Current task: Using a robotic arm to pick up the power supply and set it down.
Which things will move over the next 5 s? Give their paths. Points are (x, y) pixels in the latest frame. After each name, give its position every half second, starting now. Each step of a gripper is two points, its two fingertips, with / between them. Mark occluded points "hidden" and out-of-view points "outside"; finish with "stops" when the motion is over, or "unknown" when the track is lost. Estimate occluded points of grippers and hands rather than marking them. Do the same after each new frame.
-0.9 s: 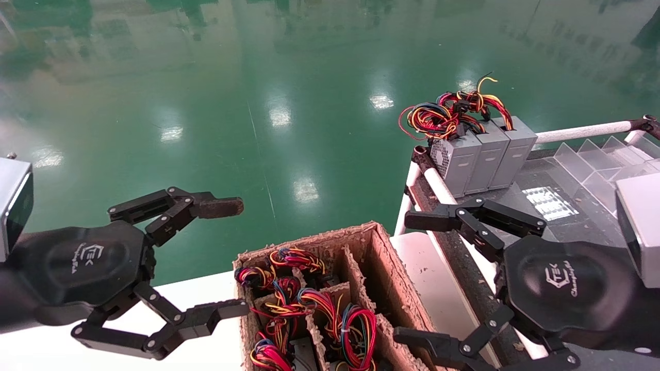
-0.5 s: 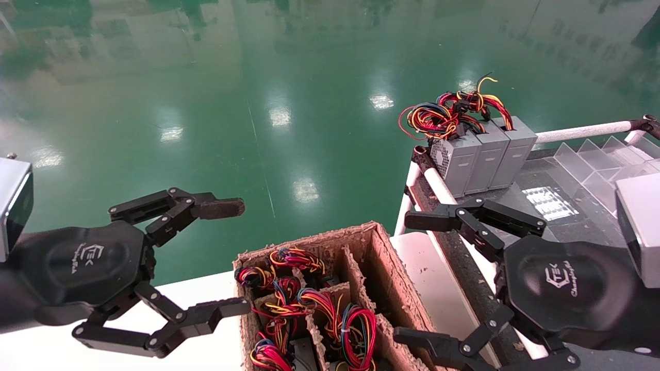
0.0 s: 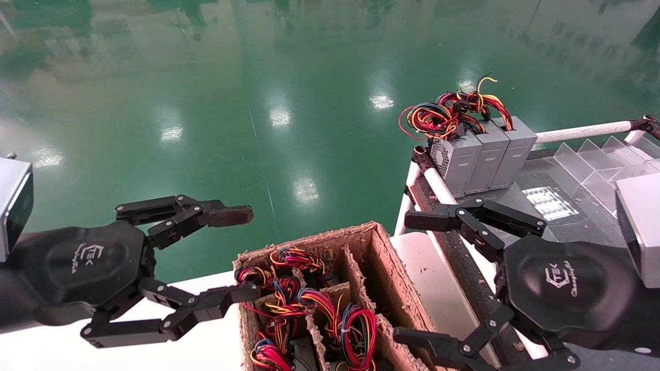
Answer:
robot's left gripper: (254, 292)/(248, 207) (262, 269)/(258, 223) (264, 251)/(263, 238) (264, 250)/(263, 238) (263, 268)/(259, 224) (254, 293)/(248, 207) (247, 304)/(241, 201) stops
robot's right gripper: (418, 337)/(420, 247) (418, 337)/(420, 247) (418, 337)/(420, 247) (419, 334)/(422, 250) outside/(378, 330) outside outside outside outside outside outside/(350, 370)

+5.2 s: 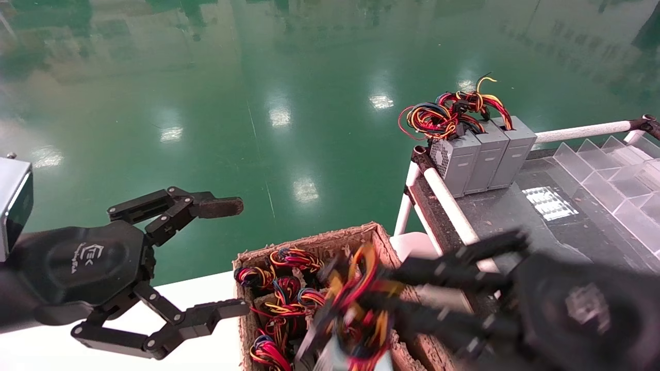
gray power supply with cables: (352, 338) (440, 231) (527, 204) (552, 207) (537, 230) (510, 211) (486, 183) (477, 174) (480, 161) (477, 164) (475, 166)
robot's right gripper: (389, 320)/(389, 304) (494, 183)/(496, 172) (585, 136)/(589, 129) (607, 147)/(611, 141) (561, 165)/(565, 160) (509, 145)/(512, 140) (477, 128)/(480, 123) (474, 101)/(477, 97) (489, 86)/(494, 83) (490, 87)/(494, 84) (489, 87)/(501, 79)

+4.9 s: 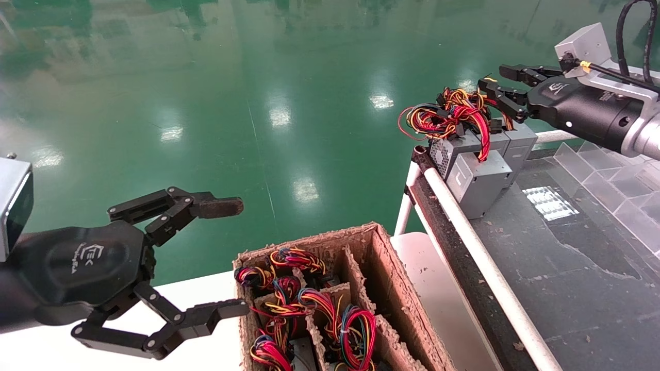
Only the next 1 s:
robot's right gripper: (489, 87)/(499, 81) (485, 86)/(508, 70) (470, 99)/(501, 71)

